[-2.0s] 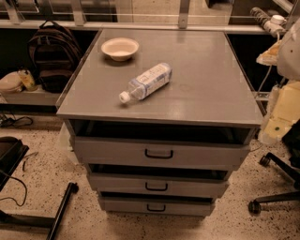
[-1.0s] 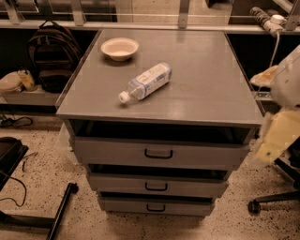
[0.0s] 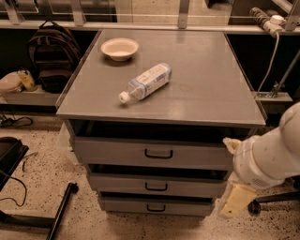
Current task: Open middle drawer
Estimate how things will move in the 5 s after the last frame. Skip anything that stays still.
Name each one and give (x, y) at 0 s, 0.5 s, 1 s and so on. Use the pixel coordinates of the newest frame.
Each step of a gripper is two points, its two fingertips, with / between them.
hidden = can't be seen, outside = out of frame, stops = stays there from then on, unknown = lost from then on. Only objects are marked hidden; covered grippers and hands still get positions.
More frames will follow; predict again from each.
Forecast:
robot gripper: (224, 140)/(223, 216) (215, 157)/(213, 229) (214, 163)/(212, 233) (213, 172)/(211, 238) (209, 181)/(209, 238) (205, 190)/(206, 238) (197, 198)/(201, 238) (197, 194)/(198, 238) (197, 188)/(196, 237) (198, 182)/(195, 233) (197, 176)/(195, 227)

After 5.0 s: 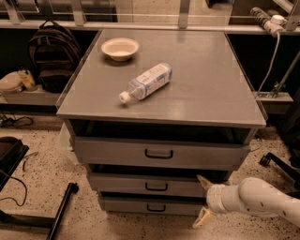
robot gripper: (197, 176)/(195, 227) (195, 170)/(194, 220) (198, 169)/(196, 217) (200, 169)/(198, 216) (198, 172)/(195, 208) (196, 176)/(193, 199) (195, 180)/(194, 192) (195, 180)/(194, 192) (195, 180)/(194, 192) (195, 182)/(194, 196) (195, 182)/(194, 205)

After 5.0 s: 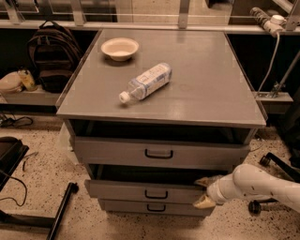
gray drawer with black handle: (157, 186) (157, 186) (156, 186) (156, 187) (156, 187) (156, 188) (156, 188) (156, 192) (156, 193) (155, 196) (155, 204)
robot gripper: (195, 182)/(194, 205) (201, 180)/(201, 224) (203, 180)/(204, 232) (203, 183)/(206, 235) (203, 185)/(207, 238) (203, 186)/(208, 238) (203, 187)/(208, 238) (202, 193)/(212, 238) (202, 195)/(213, 238) (203, 200)/(216, 238) (206, 214)/(220, 238)

